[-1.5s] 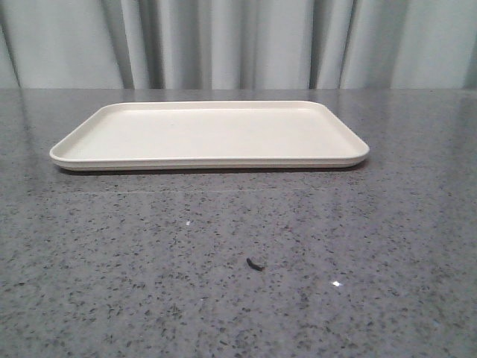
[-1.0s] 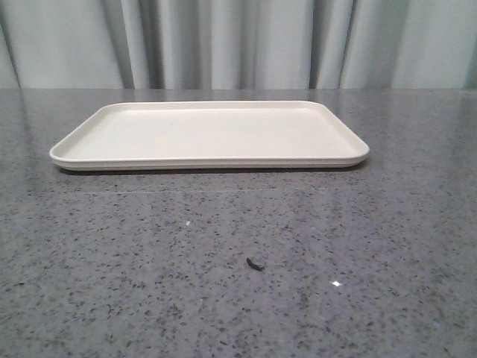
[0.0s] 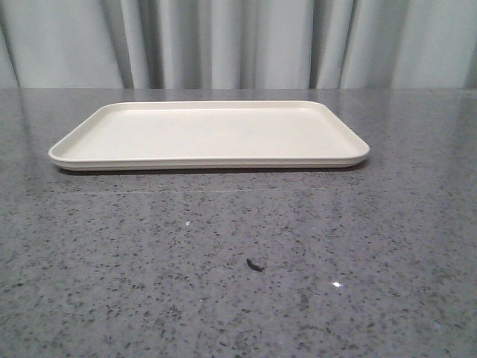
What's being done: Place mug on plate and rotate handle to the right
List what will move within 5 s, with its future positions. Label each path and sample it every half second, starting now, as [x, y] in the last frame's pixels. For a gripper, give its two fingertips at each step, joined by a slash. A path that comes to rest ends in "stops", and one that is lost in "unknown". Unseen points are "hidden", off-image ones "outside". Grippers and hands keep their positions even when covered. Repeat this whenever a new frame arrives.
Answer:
white smiley mug with black handle: hidden hidden hidden hidden hidden hidden hidden hidden [4, 78] [66, 31] [187, 54]

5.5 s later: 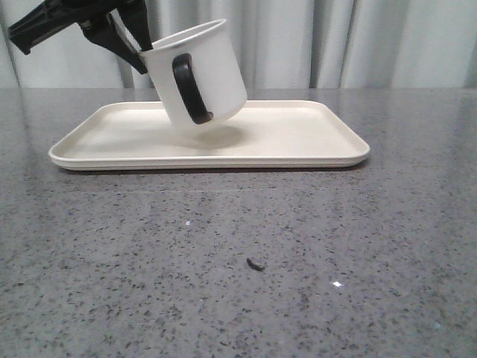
white smiley mug with black handle: [195, 75] [182, 100] [182, 100] [182, 100] [182, 100] [182, 100] [182, 100] [182, 100] [182, 100] [182, 100] [187, 100]
left gripper: [144, 73]/[152, 68] [130, 78]/[165, 59] outside outside outside outside outside outside outside outside outside
right gripper: outside outside outside outside outside outside outside [291, 2]/[349, 1] [227, 37]/[282, 34] [206, 73]/[257, 73] [214, 78]/[240, 77]

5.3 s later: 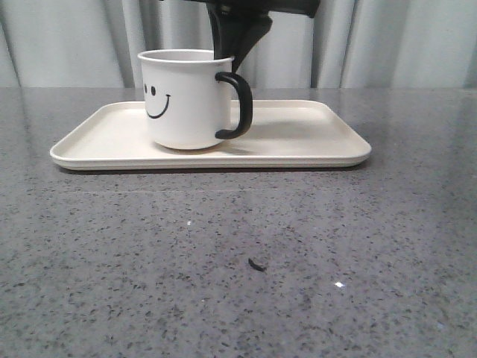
white smiley mug with black handle: [192, 99] [206, 82] [209, 85] [214, 87] [218, 98] [207, 105] stops
right gripper: [223, 76]/[231, 75] [217, 49]/[225, 48] [212, 53]/[218, 50] [217, 55]/[223, 52] [214, 68]/[221, 65] [209, 31]/[214, 28] outside outside outside outside outside

